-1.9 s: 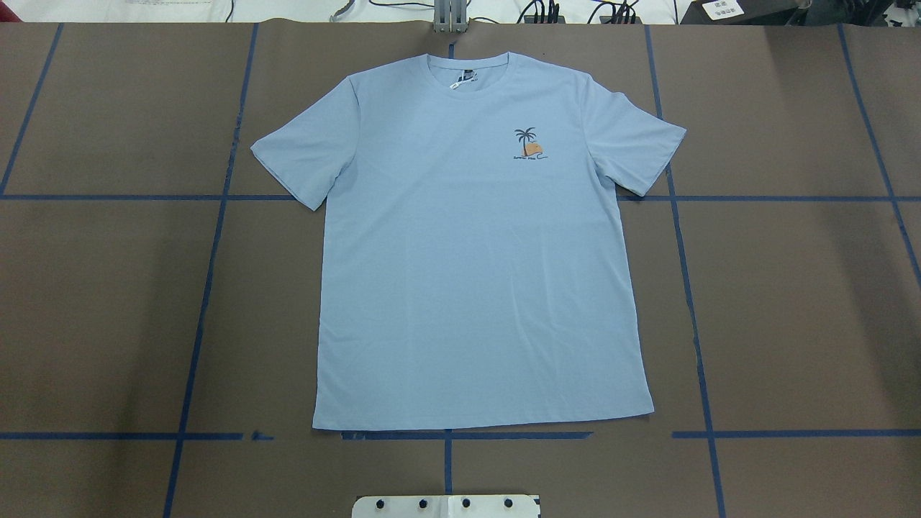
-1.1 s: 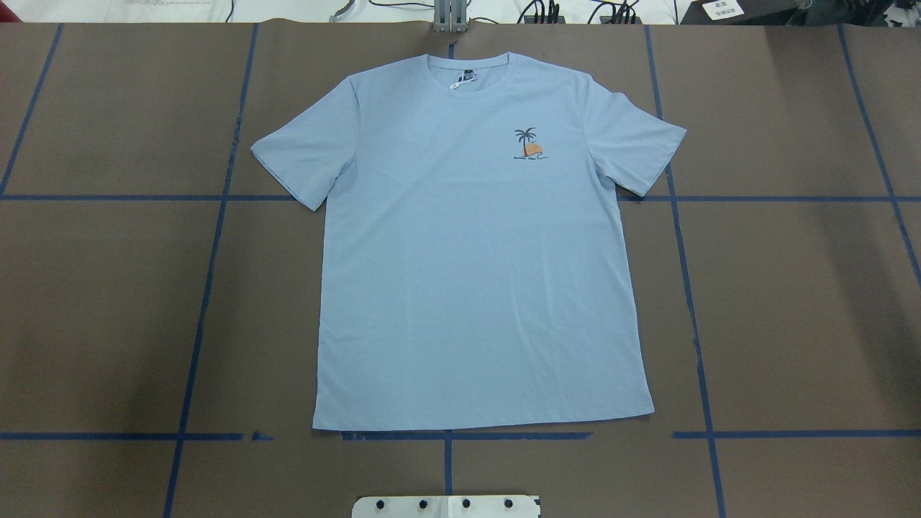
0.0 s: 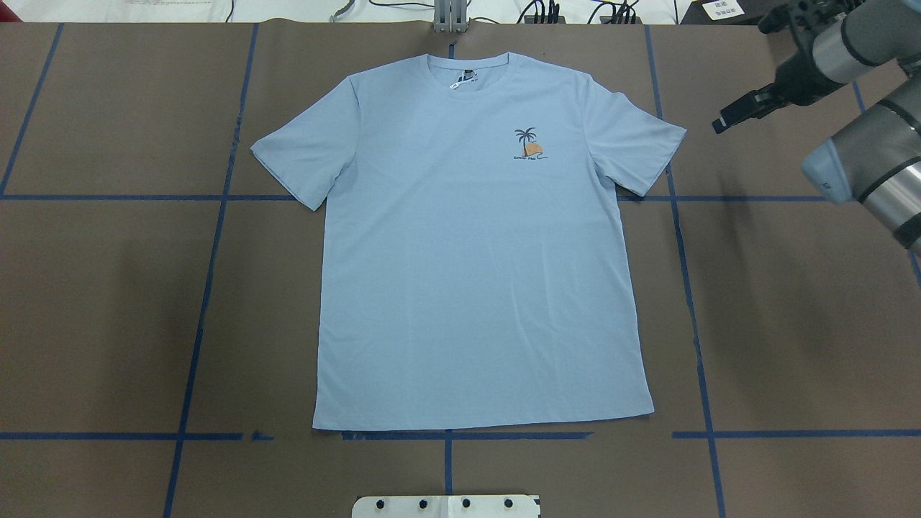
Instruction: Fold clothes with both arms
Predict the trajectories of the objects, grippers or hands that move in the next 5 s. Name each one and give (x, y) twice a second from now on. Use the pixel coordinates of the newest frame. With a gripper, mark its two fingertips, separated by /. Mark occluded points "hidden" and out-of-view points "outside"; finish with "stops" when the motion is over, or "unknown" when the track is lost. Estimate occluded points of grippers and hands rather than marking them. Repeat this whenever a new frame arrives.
robot's right gripper: (715, 129)/(753, 115) (657, 124)/(698, 111) (662, 126)/(704, 113) (659, 132)/(699, 120) (658, 140)/(693, 130) (666, 138)/(682, 133) (666, 136)/(681, 131) (667, 135)/(678, 131) (662, 124)/(663, 124) (589, 112)/(589, 112) (527, 115)/(527, 115)

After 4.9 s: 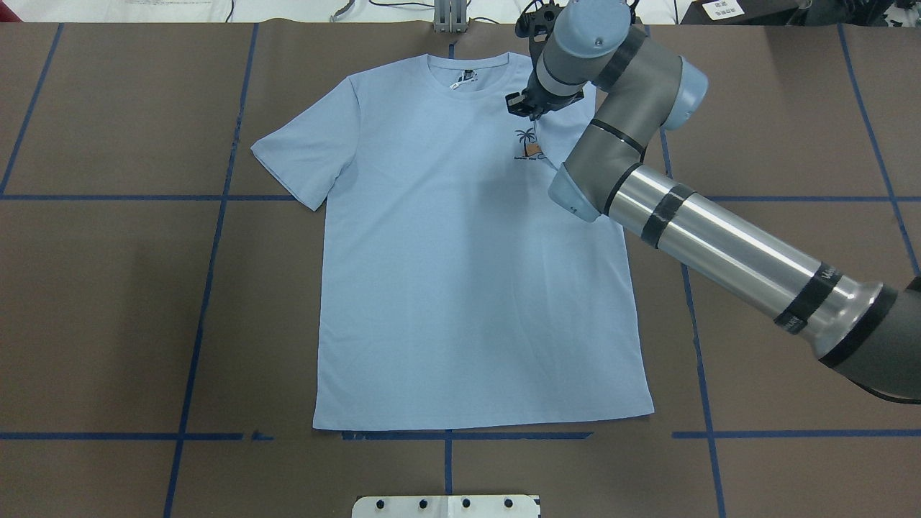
robot's left gripper: outside outside outside (39, 89)/(89, 89) (169, 125)/(217, 116) (226, 139)/(271, 130) (233, 140)/(275, 133) (237, 141)/(276, 135) (244, 144)/(280, 139) (250, 145)/(278, 141) (262, 142)/(275, 140)
robot's right gripper: (533, 116)/(533, 116) (514, 111)/(530, 108) (473, 95)/(522, 94) (497, 97)/(550, 100) (582, 108)/(639, 114) (621, 132)/(680, 130) (615, 140)/(673, 138) stops

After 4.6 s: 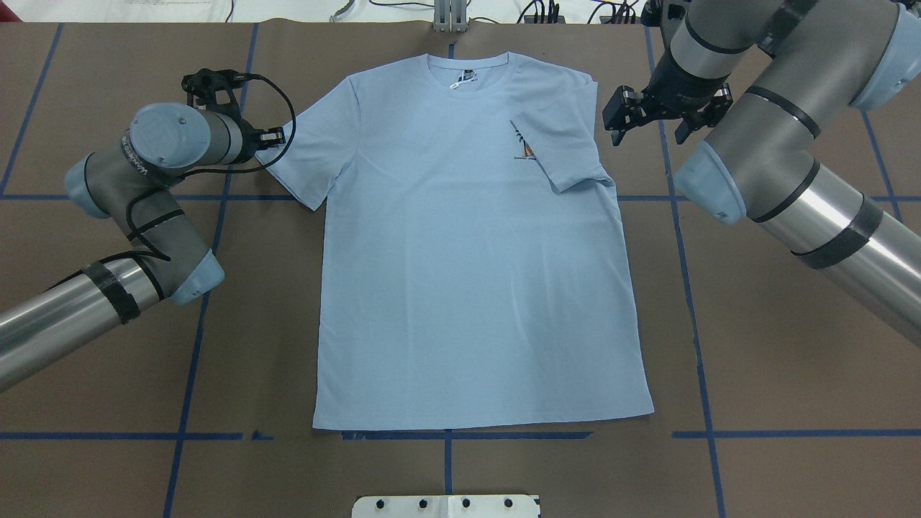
robot's left gripper: (253, 145)/(276, 142) (268, 141)/(273, 140) (301, 135)/(301, 135) (399, 123)/(400, 123) (413, 126)/(424, 124) (402, 123)/(448, 112) (359, 161)/(411, 152) (286, 213)/(344, 208) (275, 222)/(333, 217) stops
robot's right gripper: (616, 142)/(674, 140) (616, 143)/(674, 141) (614, 139)/(671, 137) (615, 136)/(671, 134) (616, 136)/(673, 134) (615, 136)/(672, 135) (606, 187)/(663, 189) (607, 313)/(662, 318) (629, 382)/(682, 385) (621, 395)/(674, 398) (610, 402)/(660, 404)

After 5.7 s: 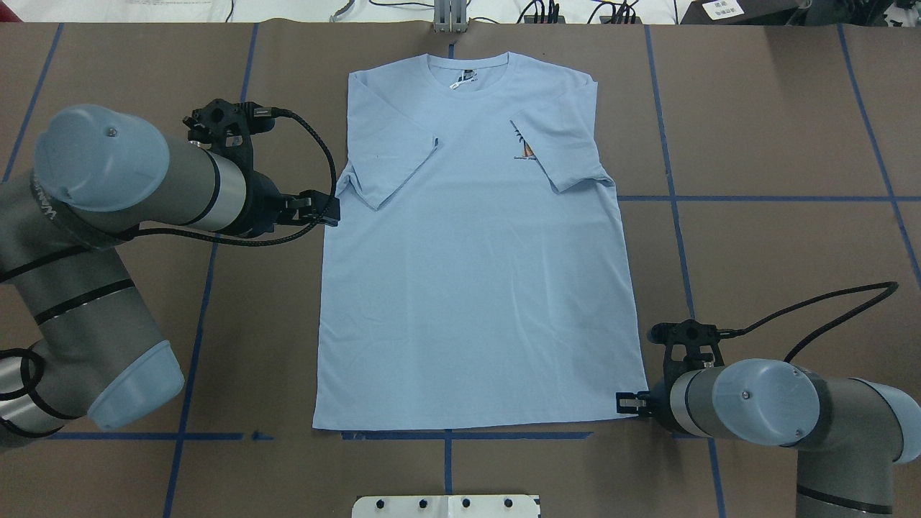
light blue T-shirt: (476, 249) (476, 249) (475, 249) (473, 249) (473, 249) (473, 249) (472, 252) (470, 257) (467, 263) (467, 284) (467, 313)
robot's left gripper: (275, 224)/(334, 219) (275, 224)/(333, 219) (275, 261)/(333, 254) (296, 376)/(353, 360) (302, 434)/(354, 416) (299, 427)/(345, 411) (302, 426)/(340, 412) (320, 421)/(329, 418) (322, 423)/(324, 422) (302, 470)/(304, 470) outside
robot's right gripper: (623, 404)/(654, 406) (637, 405)/(639, 405) (629, 401)/(630, 401) (620, 397)/(622, 397) (618, 395)/(619, 395) (617, 396)/(618, 396) (619, 396)/(620, 396) (621, 394)/(623, 394) (620, 401)/(621, 401) (631, 452)/(633, 452) outside

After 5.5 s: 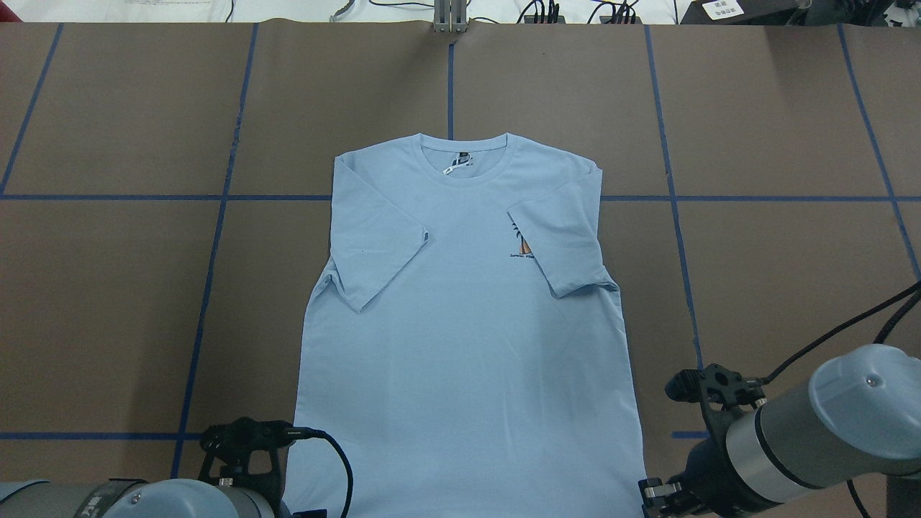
light blue T-shirt: (468, 340) (466, 293) (465, 271) (461, 251) (462, 243) (461, 236) stops
robot's left gripper: outside/(289, 517) (276, 408)/(278, 407) (293, 301)/(294, 301) (296, 221)/(297, 221) (307, 188)/(308, 187) (313, 172)/(314, 172) (305, 152)/(306, 152) (314, 148)/(315, 148) (321, 145)/(322, 145) (310, 148)/(335, 141) (297, 148)/(347, 135)
robot's right gripper: (644, 508)/(645, 507) (619, 374)/(620, 374) (611, 256)/(612, 256) (602, 199)/(603, 199) (592, 151)/(593, 151) (584, 123)/(585, 123) (590, 124)/(591, 125) (591, 124)/(592, 125) (588, 129)/(589, 129) (574, 123)/(596, 133) (560, 110)/(605, 133)

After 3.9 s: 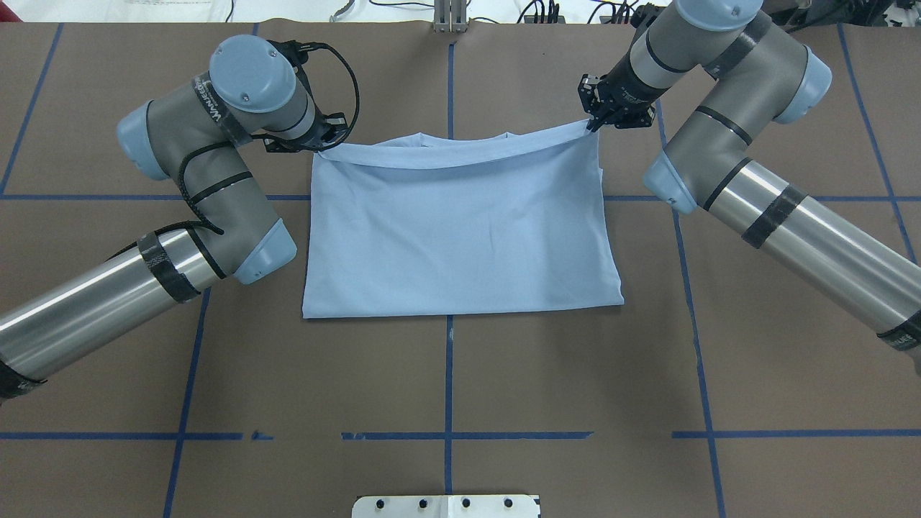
light blue T-shirt: (460, 227) (460, 228) (460, 229) (460, 229) (460, 229) (460, 229) (460, 229) (460, 229) (460, 229) (473, 244) (491, 266)
robot's left gripper: (320, 146)/(321, 145) (316, 147)/(330, 143) (296, 148)/(346, 136) (298, 146)/(350, 132) (291, 150)/(345, 135) (291, 163)/(346, 148) stops
robot's right gripper: (589, 128)/(590, 129) (580, 126)/(591, 132) (561, 111)/(604, 132) (562, 126)/(607, 148) (566, 179)/(612, 197) (568, 241)/(615, 254) (583, 270)/(630, 280) (582, 282)/(626, 291) (593, 289)/(609, 292) (612, 300)/(612, 301) (623, 369)/(623, 369)

